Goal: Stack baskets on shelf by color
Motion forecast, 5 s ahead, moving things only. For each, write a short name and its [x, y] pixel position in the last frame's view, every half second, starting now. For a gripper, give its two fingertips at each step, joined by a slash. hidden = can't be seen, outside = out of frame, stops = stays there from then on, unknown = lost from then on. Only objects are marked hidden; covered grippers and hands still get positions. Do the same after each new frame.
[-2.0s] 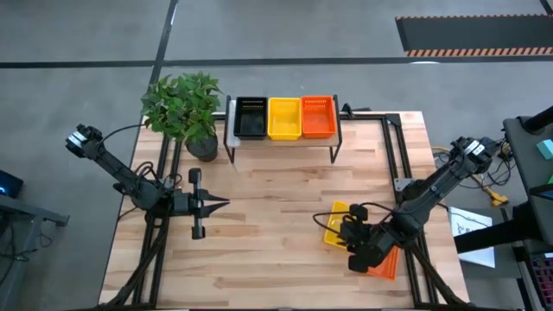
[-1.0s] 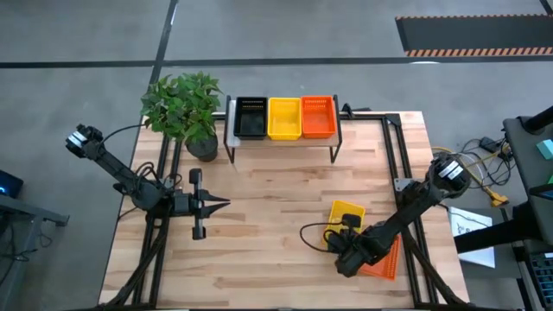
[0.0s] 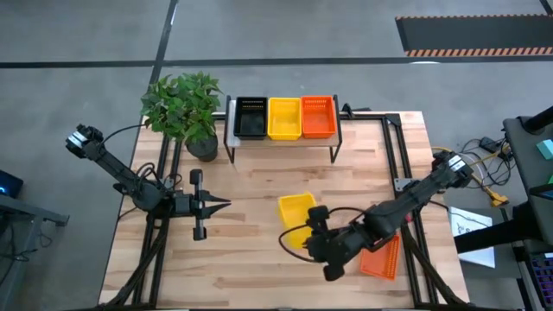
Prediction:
yellow plastic basket: [299, 220] [289, 169] [287, 126] [287, 116] [287, 108] [285, 108] [283, 110] [284, 111] [284, 113] stops
robot's right gripper: [304, 247]/[304, 247] [286, 197]/[286, 197] [279, 147]/[279, 147] [284, 132]/[284, 132] [282, 125]/[282, 125] [278, 128]/[278, 128] [278, 128]/[278, 128] [278, 128]/[278, 128] [281, 129]/[281, 128] [282, 132]/[282, 127] [291, 131]/[291, 125]

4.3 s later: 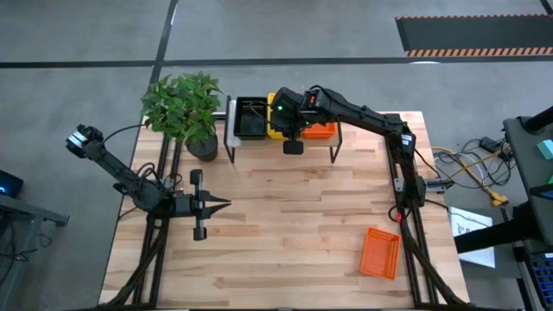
orange plastic basket: [380, 253] [380, 253] [380, 253] [380, 253] [380, 253] [380, 253] [380, 253] [380, 253] [380, 253] [380, 252] [367, 241]
robot's left gripper: [230, 202]/[230, 203] [230, 202]/[230, 203] [235, 208]/[236, 208] [238, 210]/[238, 210] [238, 208]/[238, 209] [246, 214]/[246, 215] [247, 214]/[247, 215] [245, 212]/[245, 212] stops
robot's right gripper: [282, 131]/[282, 128] [284, 130]/[285, 123] [304, 152]/[304, 148] [318, 199]/[318, 198] [341, 230]/[341, 230] [370, 261]/[370, 260] [378, 270]/[376, 260] [375, 272]/[374, 261] [375, 271]/[375, 260] [379, 287]/[378, 275] [371, 277]/[371, 276]

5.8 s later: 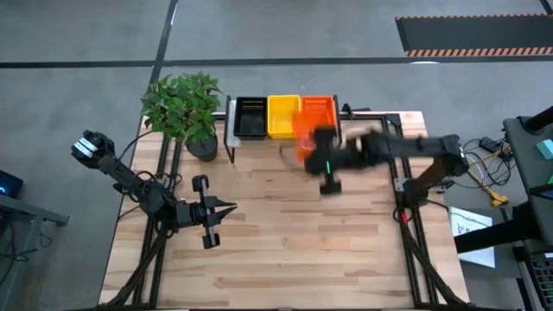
orange plastic basket: [313, 136] [321, 107] [318, 117] stops
robot's left gripper: [236, 205]/[236, 206] [233, 203]/[233, 203] [234, 203]/[234, 204] [235, 204]/[235, 205] [248, 218]/[248, 219] [252, 218]/[252, 219] [224, 197]/[224, 198] [219, 192]/[219, 193] [222, 195]/[222, 195] [226, 200]/[226, 201] [229, 205]/[229, 205]
robot's right gripper: [310, 164]/[310, 164] [315, 123]/[315, 123] [313, 130]/[313, 129] [315, 132]/[316, 125] [317, 161]/[315, 155] [319, 193]/[318, 191] [328, 200]/[328, 200] [345, 193]/[345, 193] [356, 187]/[356, 187] stops

